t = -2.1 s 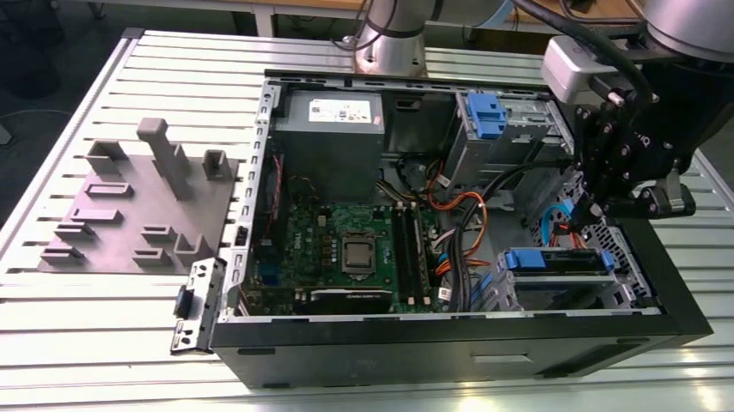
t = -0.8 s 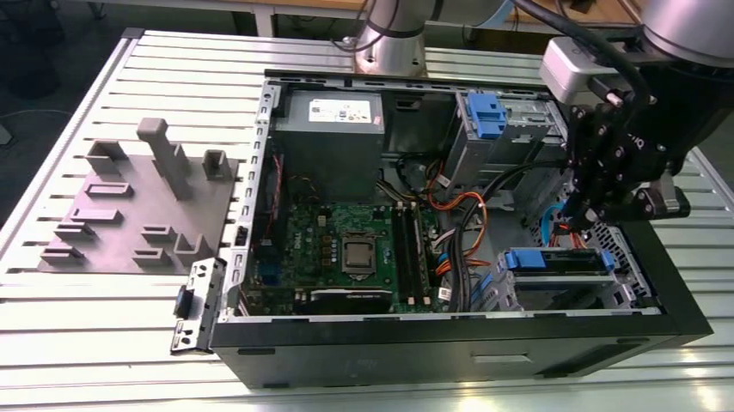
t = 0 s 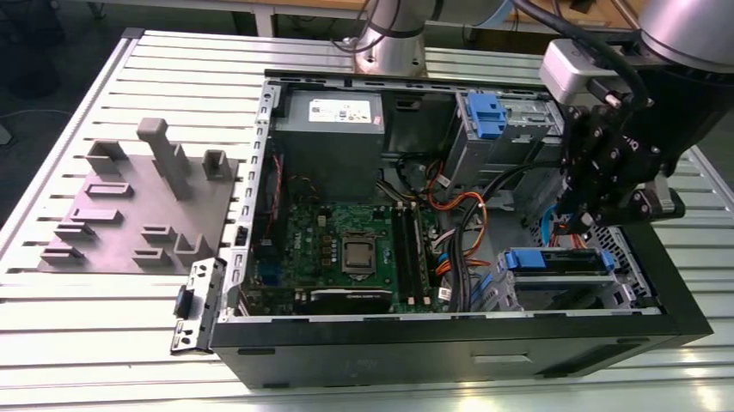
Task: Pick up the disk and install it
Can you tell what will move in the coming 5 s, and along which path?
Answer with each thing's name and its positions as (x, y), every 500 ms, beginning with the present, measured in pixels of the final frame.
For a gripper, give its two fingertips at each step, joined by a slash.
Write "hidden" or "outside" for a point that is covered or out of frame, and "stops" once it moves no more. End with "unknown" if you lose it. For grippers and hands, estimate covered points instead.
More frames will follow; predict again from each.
gripper: (565, 213)/(574, 231) (565, 214)/(574, 232) (565, 215)/(574, 232) (566, 218)/(575, 235) (570, 225)/(573, 230) (569, 226)/(572, 231) (567, 230)/(569, 235) (561, 234)/(564, 240) (561, 240)/(564, 245) stops

